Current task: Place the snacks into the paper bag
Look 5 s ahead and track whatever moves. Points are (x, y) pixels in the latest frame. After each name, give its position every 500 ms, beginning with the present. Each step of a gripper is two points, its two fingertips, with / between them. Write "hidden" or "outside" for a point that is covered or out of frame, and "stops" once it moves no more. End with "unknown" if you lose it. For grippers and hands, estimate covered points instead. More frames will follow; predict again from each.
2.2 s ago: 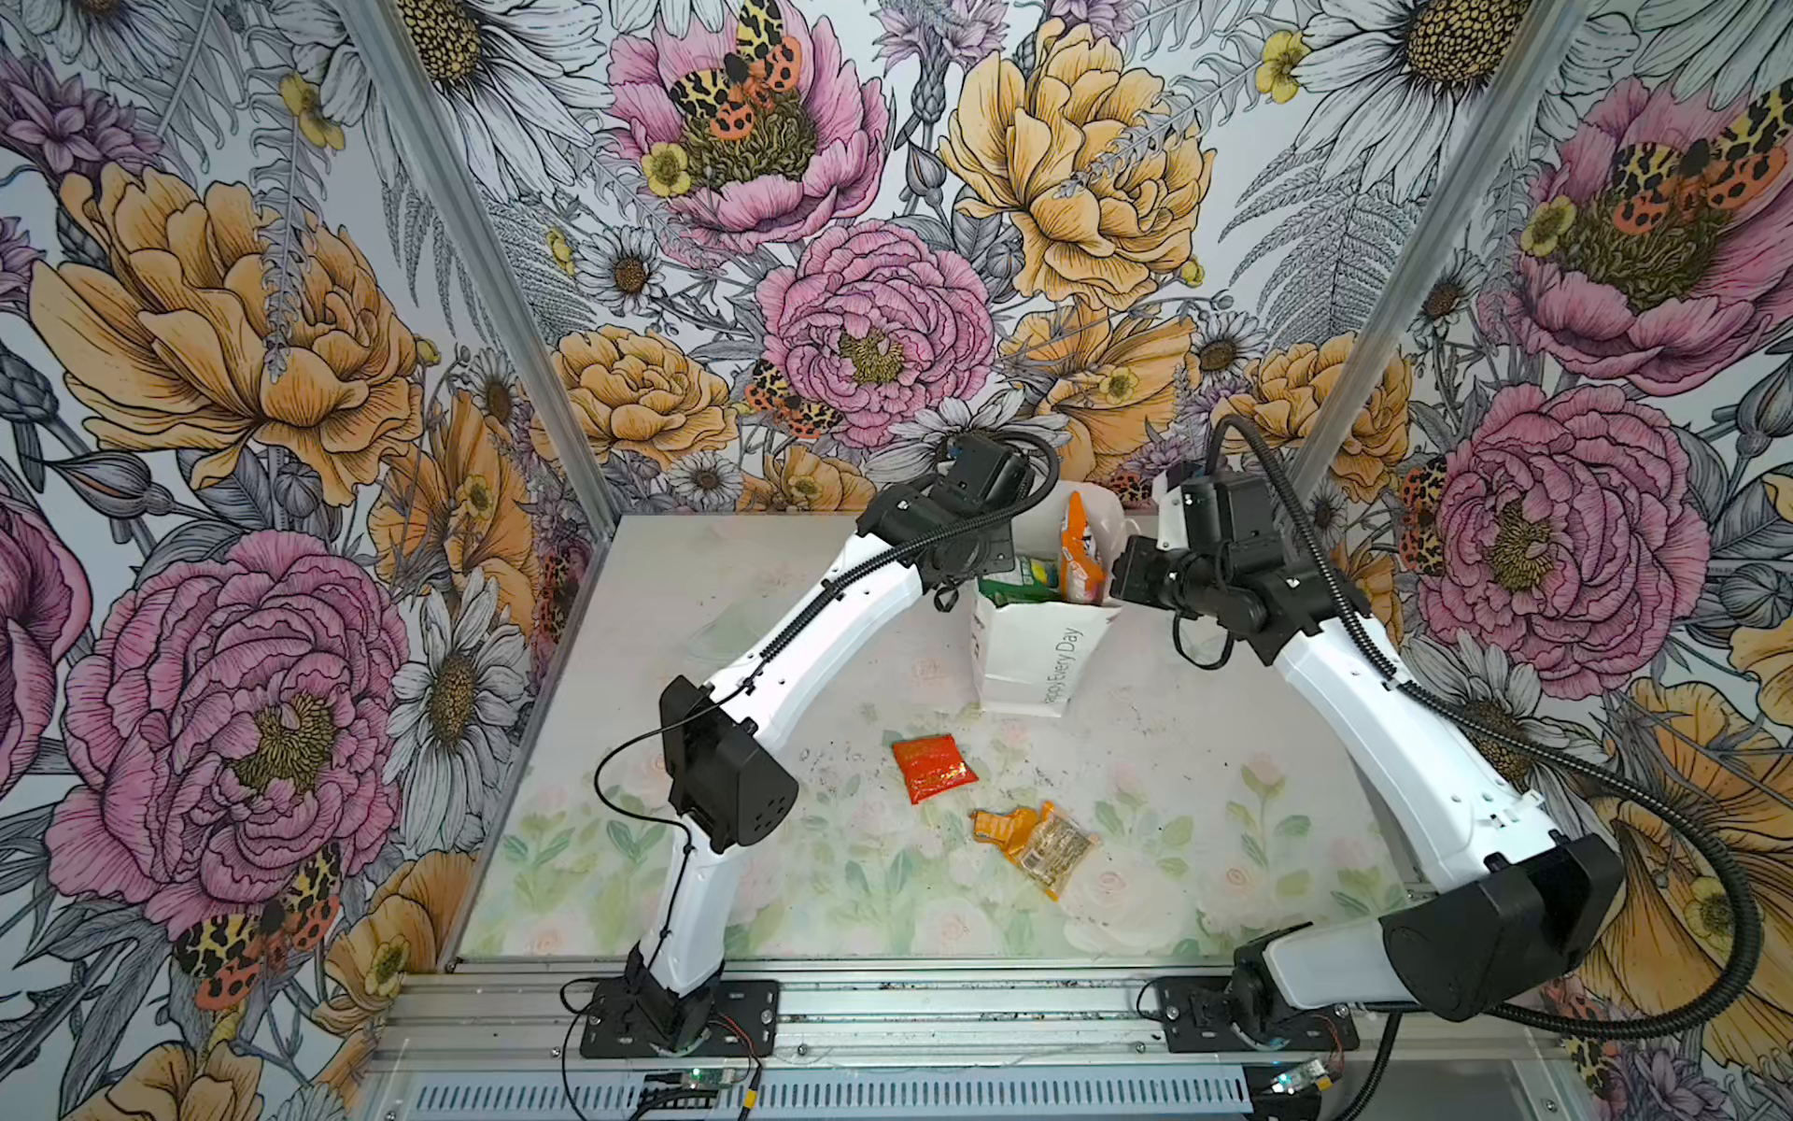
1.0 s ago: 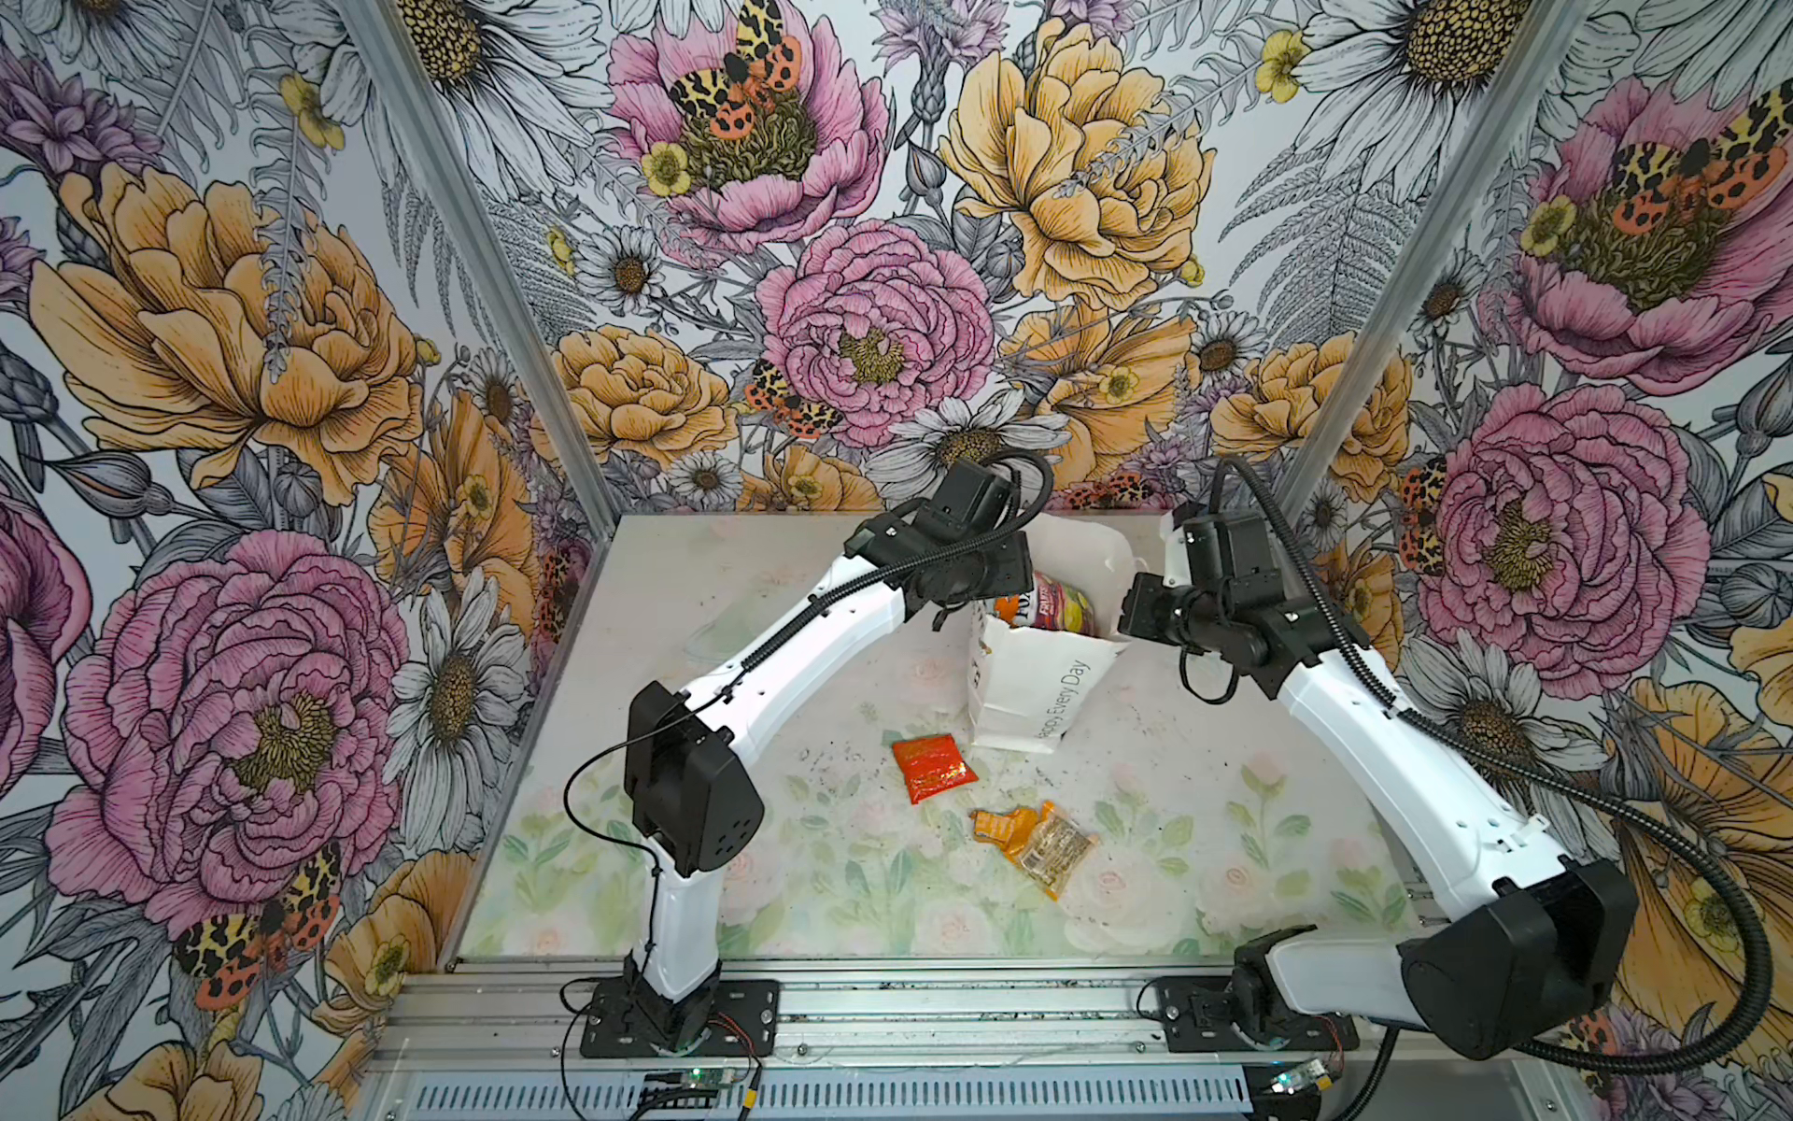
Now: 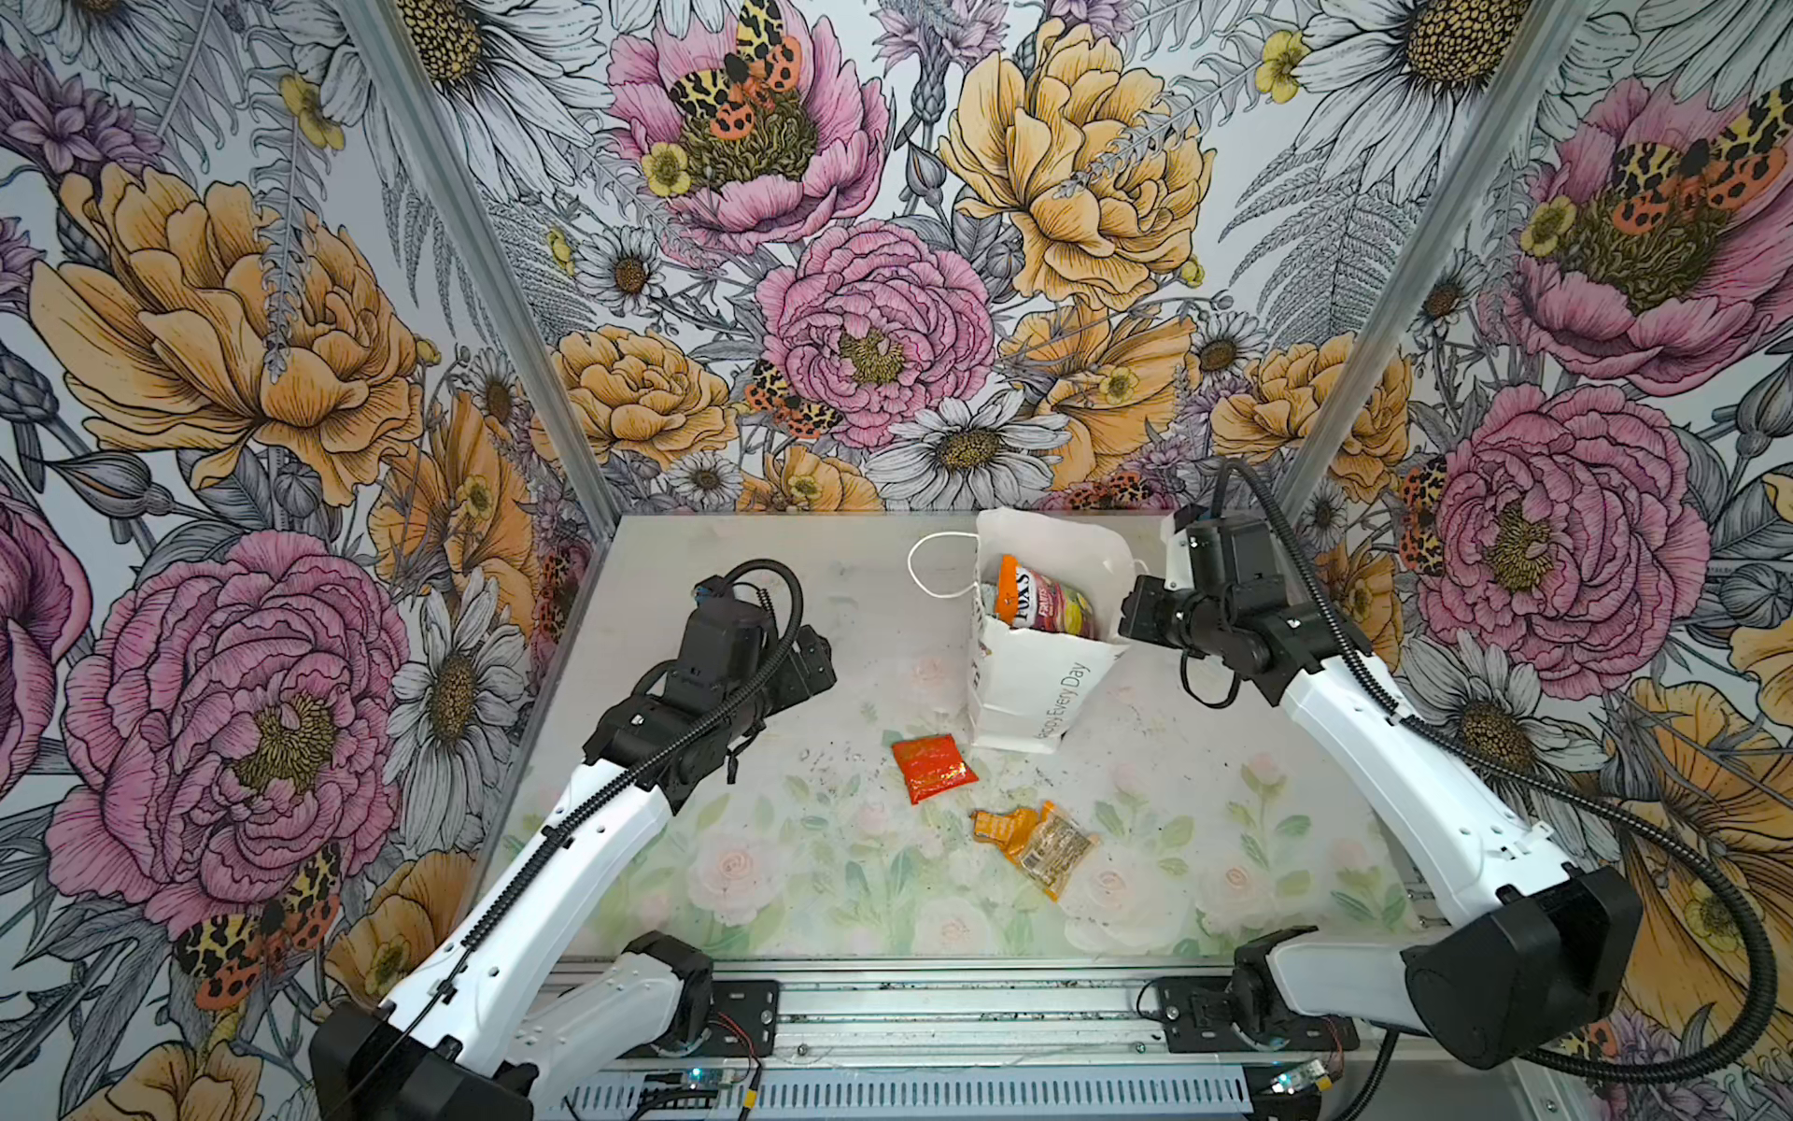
red snack packet: (933, 765) (933, 765) (933, 765) (933, 765) (933, 765) (908, 765) (846, 757) (826, 711) (871, 597) (1021, 529) (1054, 568)
robot's left gripper: (759, 678)/(826, 648) (810, 750)/(875, 720) (870, 759)/(931, 737) (899, 772)/(935, 762) (911, 765)/(923, 763) (888, 767)/(897, 765) (825, 759)/(833, 756) (794, 733)/(801, 728) (850, 585)/(855, 581) (1001, 526)/(1008, 525) (1040, 564)/(1048, 564)

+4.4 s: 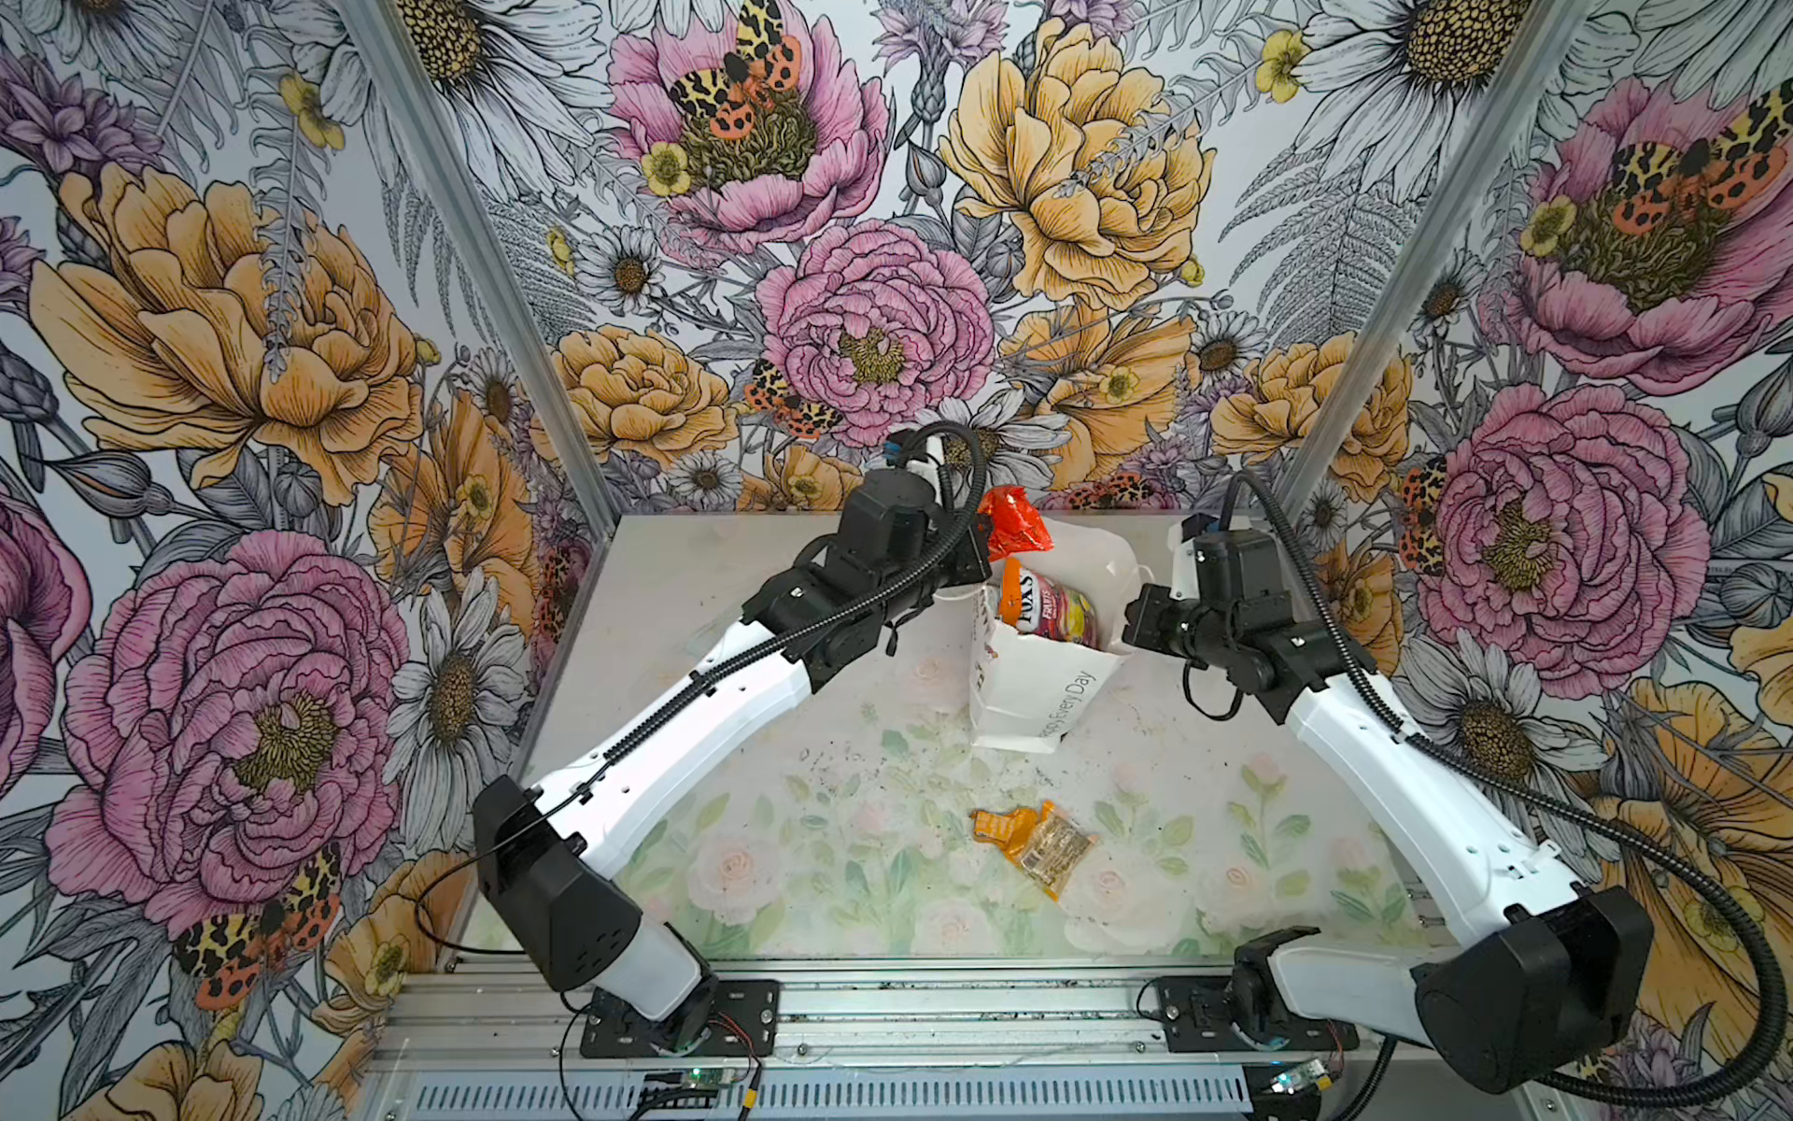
red snack packet: (1014, 521) (1047, 560) (1057, 593) (1042, 607) stops
robot's left gripper: (984, 525)/(991, 523) (1037, 557)/(1045, 557) (1037, 574)/(1049, 575) (1025, 573)/(1063, 576) (951, 550)/(1004, 563) (863, 654)/(925, 666) (892, 759)/(956, 770) (947, 805)/(1011, 821) (960, 810)/(1019, 823) (973, 816)/(1009, 825) (956, 816)/(987, 825)

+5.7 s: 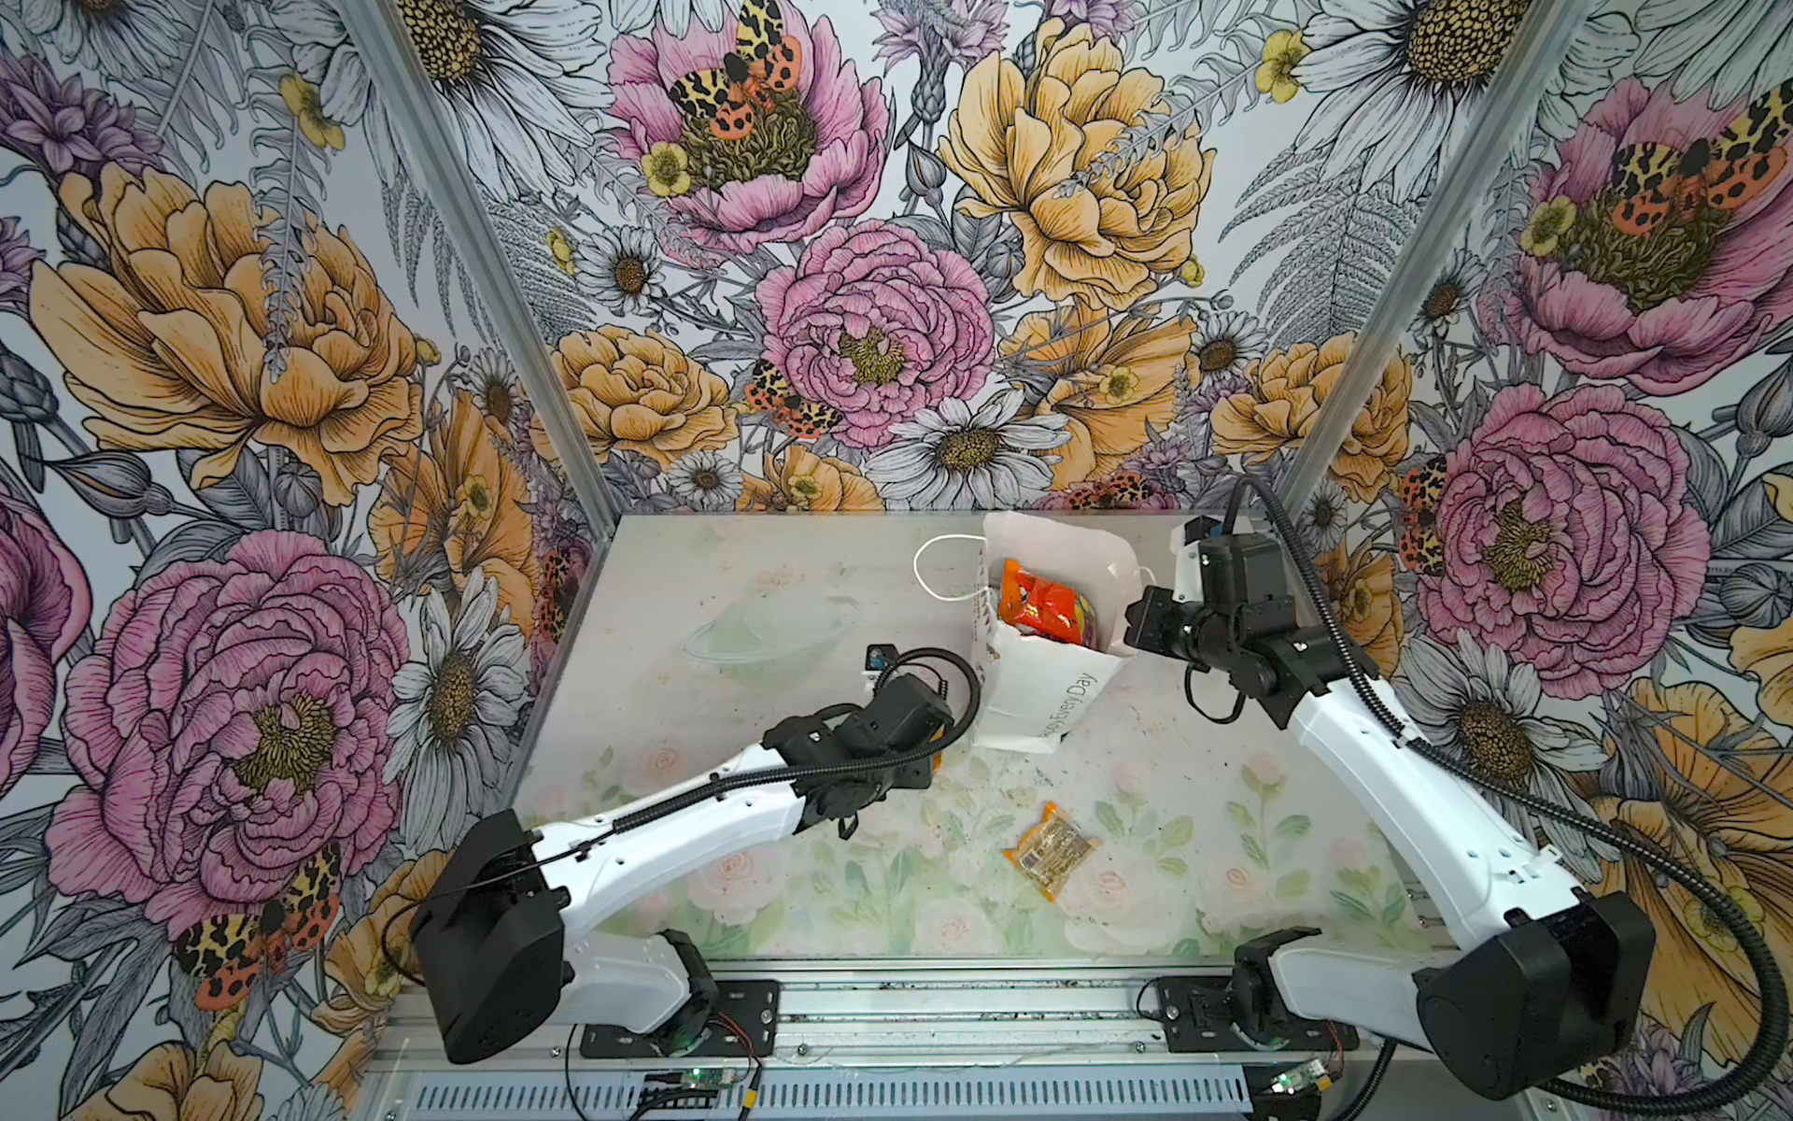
small orange snack packet: (927, 754) (883, 664) (963, 557) (1049, 543) (1087, 583) hidden hidden hidden hidden hidden hidden
robot's left gripper: (884, 742)/(917, 742) (840, 655)/(875, 652) (922, 541)/(960, 543) (1009, 526)/(1045, 532) (1048, 562)/(1082, 571) (1045, 569)/(1079, 581) (1024, 564)/(1078, 583) (1002, 542)/(1067, 562) (941, 603)/(1019, 634) (959, 740)/(1027, 792) (1005, 815)/(1061, 873)

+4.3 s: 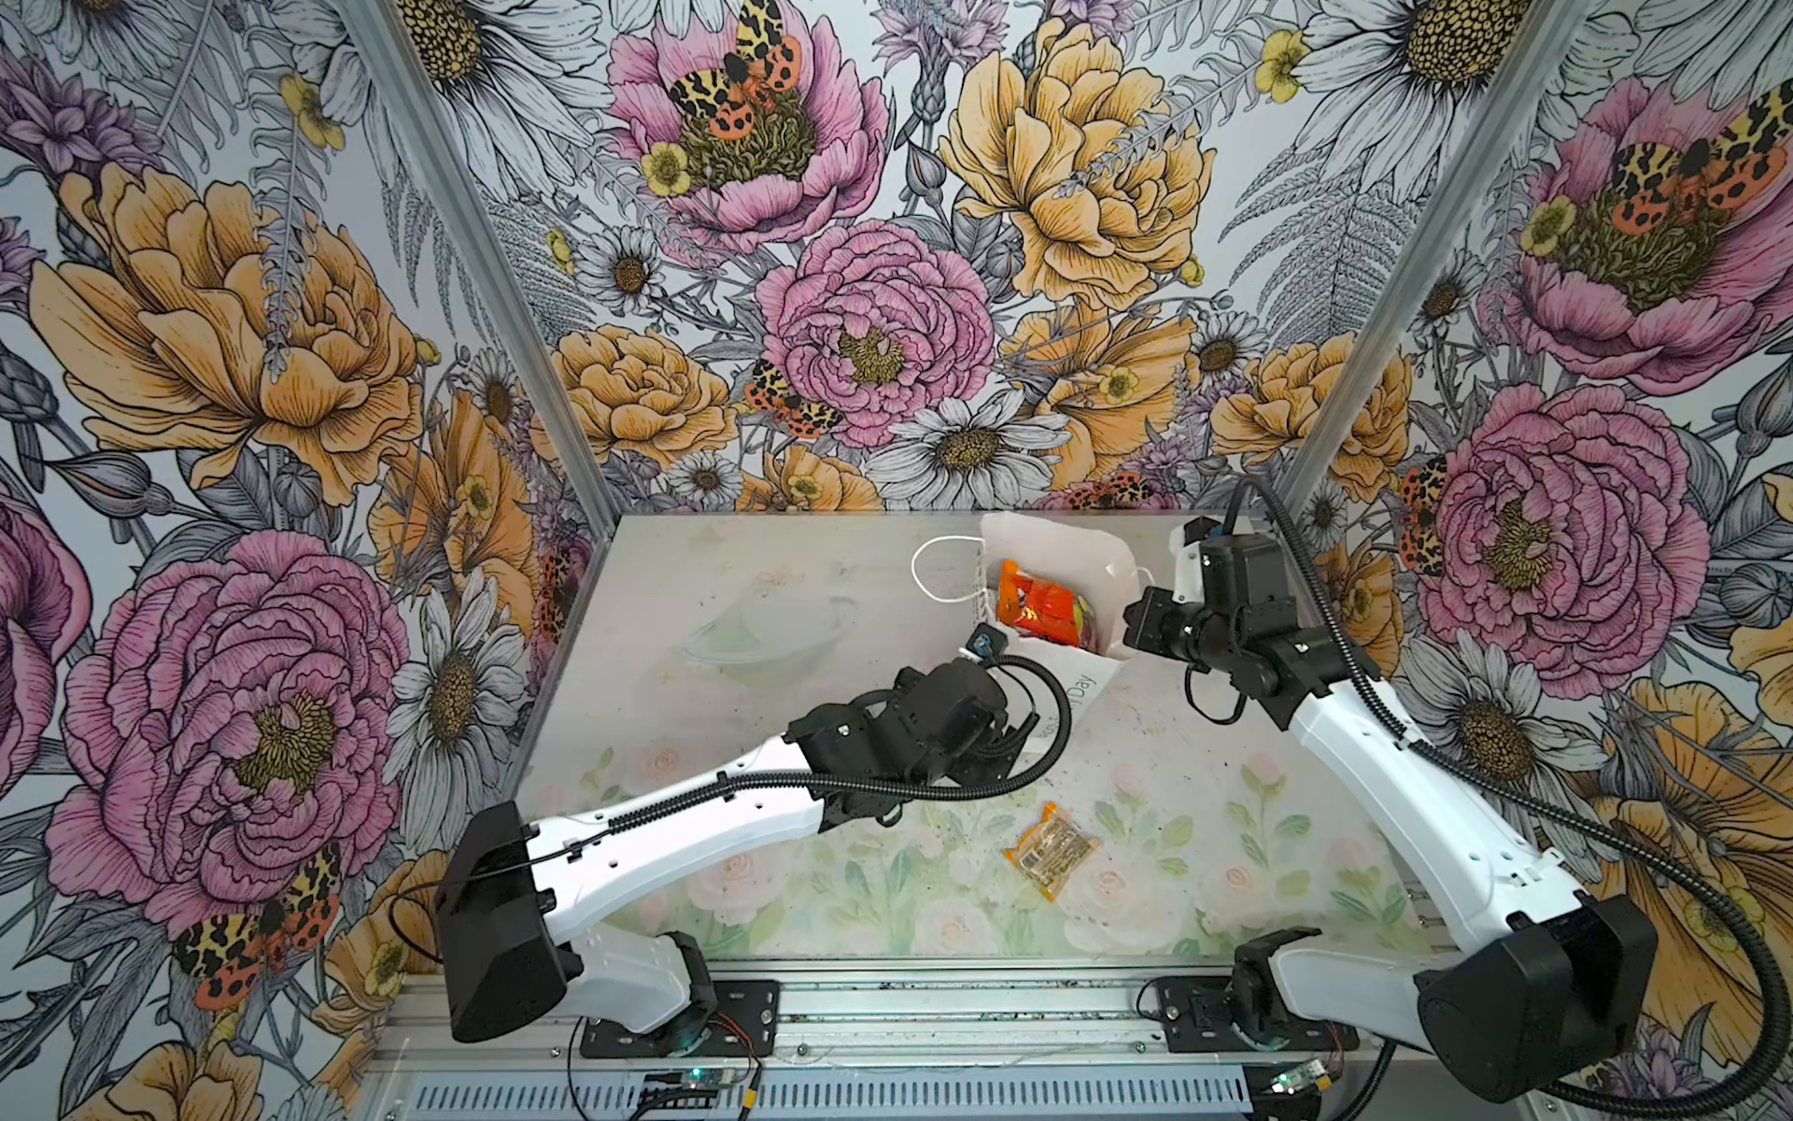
clear snack packet with orange edges: (1051, 849) hidden hidden hidden hidden hidden hidden hidden (1028, 575) (1059, 579) (1085, 606)
robot's left gripper: (940, 693)/(1012, 738) (987, 802)/(1046, 860) (1011, 823)/(1059, 873) (1019, 846)/(1046, 873) (1029, 854)/(1036, 862) (1022, 854)/(1026, 858) (1032, 800)/(1036, 804) (1027, 681)/(1032, 683) (1023, 577)/(1028, 579) (1051, 556)/(1056, 558) (1065, 573)/(1070, 575)

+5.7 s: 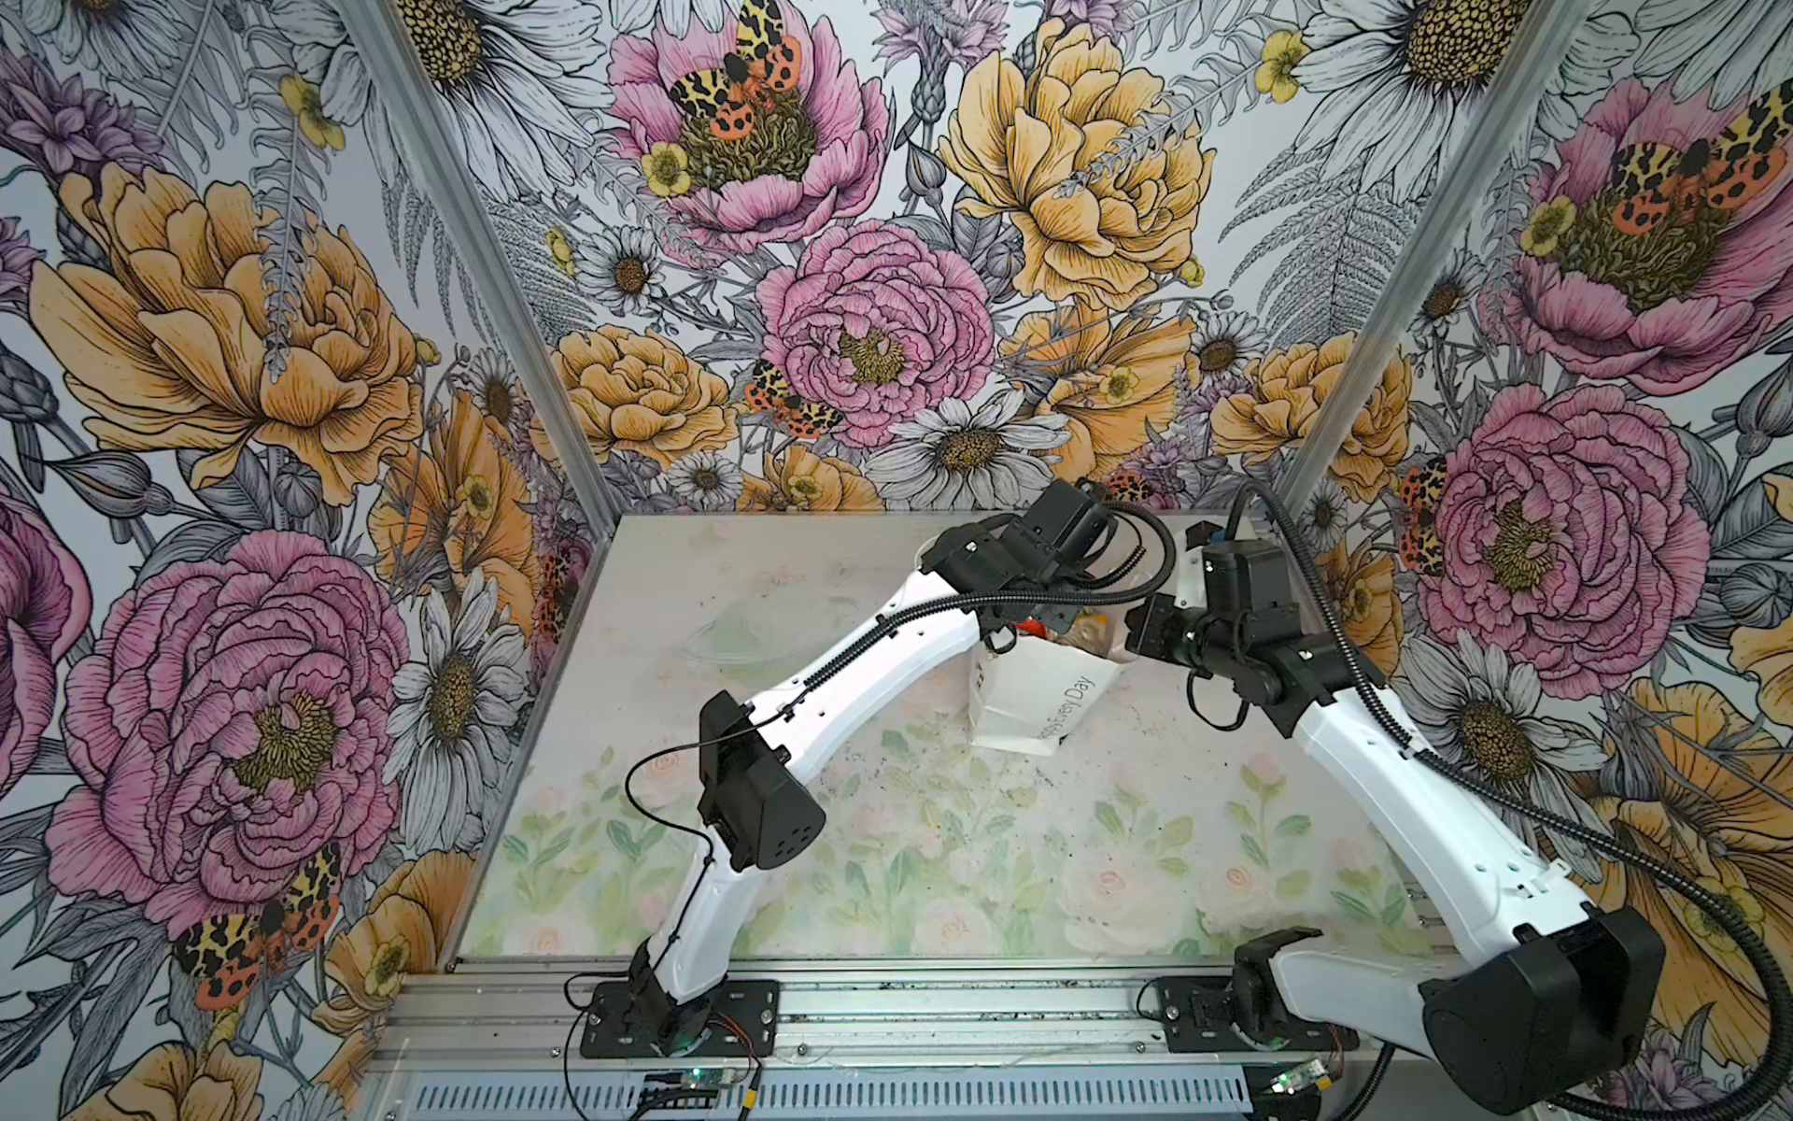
white paper bag: (1048, 639) (1047, 639) (1045, 639) (1040, 637) (1019, 616) (982, 603) (970, 624) stops
red snack packet: (1039, 622) (1041, 619) (1040, 614) (1035, 609) (1014, 586) (976, 575) (963, 591) stops
orange Fox's candy bag: hidden hidden (1045, 619) (1038, 614) (1016, 594) (977, 589) (963, 603) stops
robot's left gripper: (1034, 572)/(1072, 594) (1006, 537)/(1067, 564) (944, 546)/(1012, 559) (965, 572)/(997, 576) (965, 573)/(967, 574) (918, 537)/(920, 537) (921, 586)/(926, 586) (894, 575)/(939, 569) (854, 560)/(929, 547) (711, 579)/(795, 550) (667, 660)/(750, 640)
robot's right gripper: (1129, 617)/(1130, 617) (1129, 617)/(1130, 618) (1124, 617)/(1126, 618) (1112, 611)/(1114, 611) (1086, 586)/(1087, 587) (1035, 520)/(1037, 521) (1008, 582)/(1010, 582) (993, 558)/(1036, 566) (1012, 537)/(1067, 547) (1104, 523)/(1175, 532) (1165, 615)/(1243, 622)

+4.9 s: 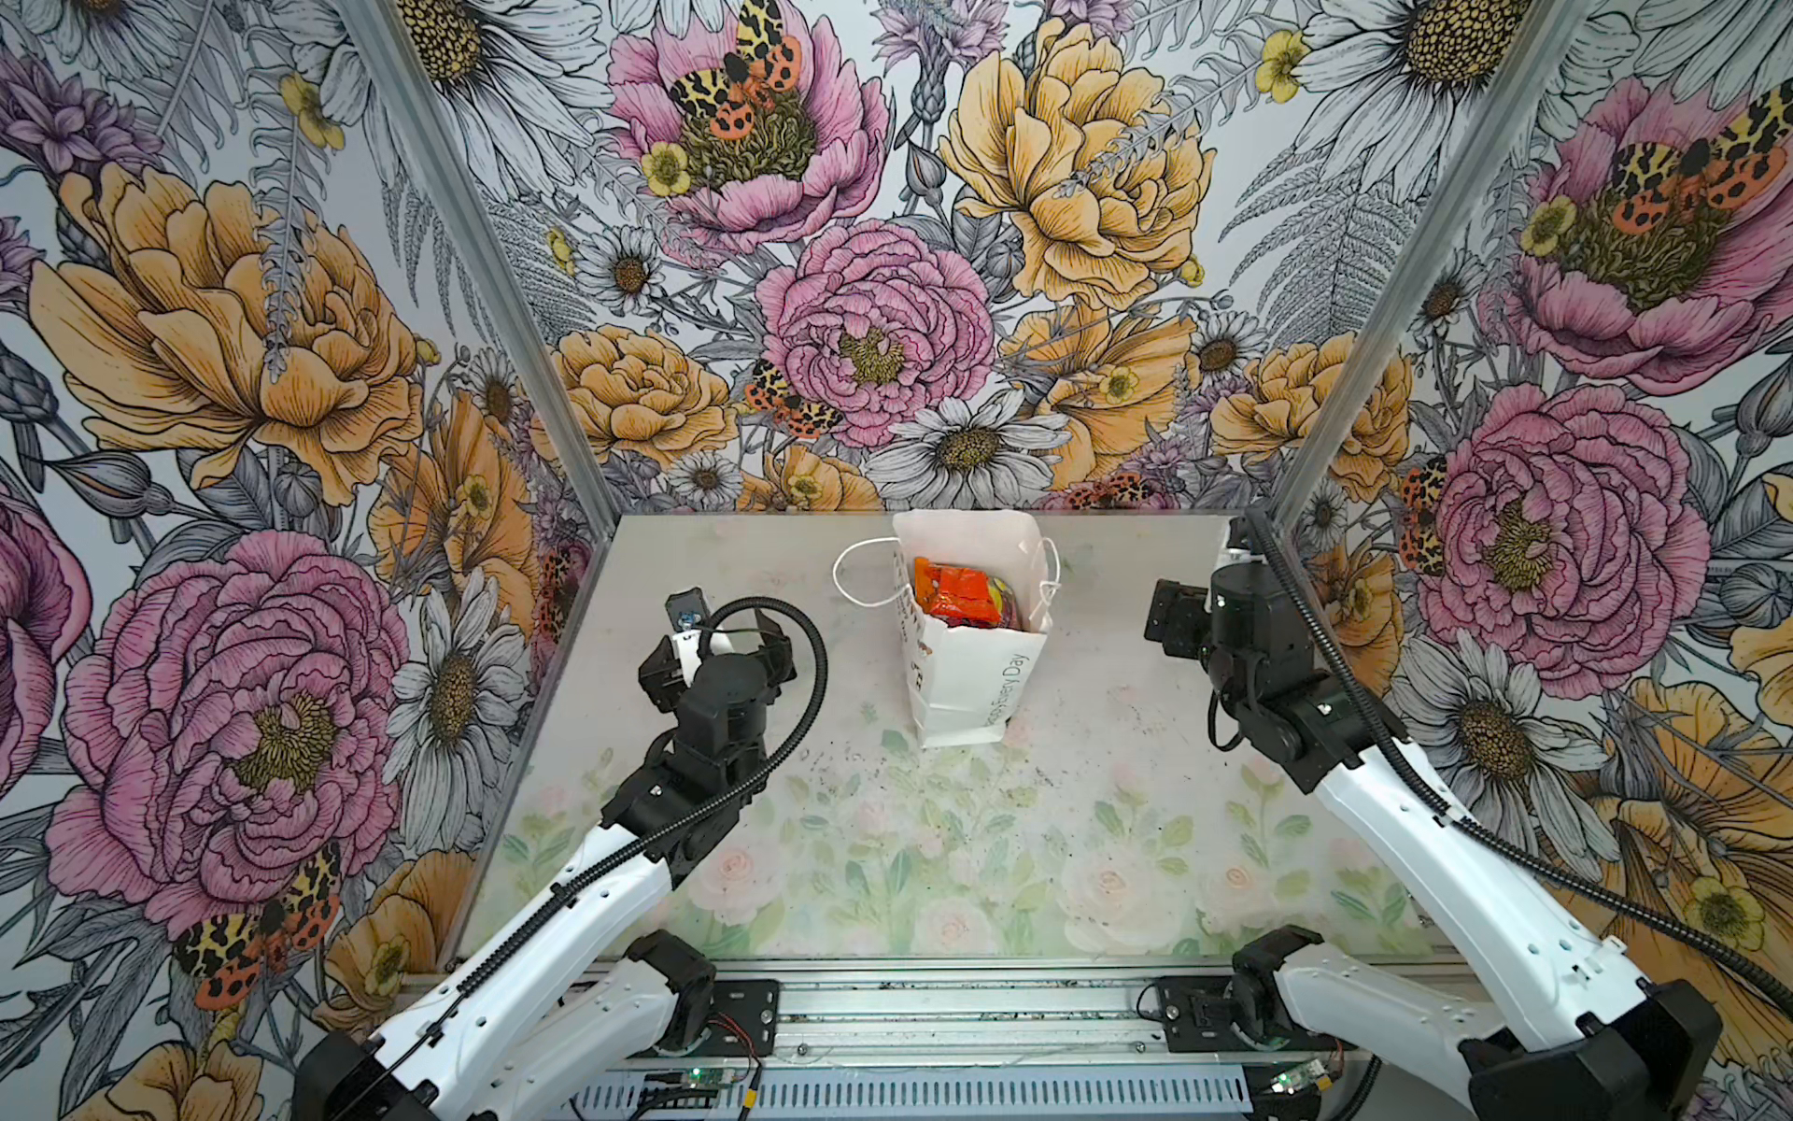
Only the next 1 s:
robot's left gripper: (673, 640)/(757, 615) (650, 664)/(727, 645) (660, 665)/(732, 653)
robot's right gripper: (1163, 586)/(1242, 596) (1165, 646)/(1241, 653) (1137, 657)/(1211, 651)

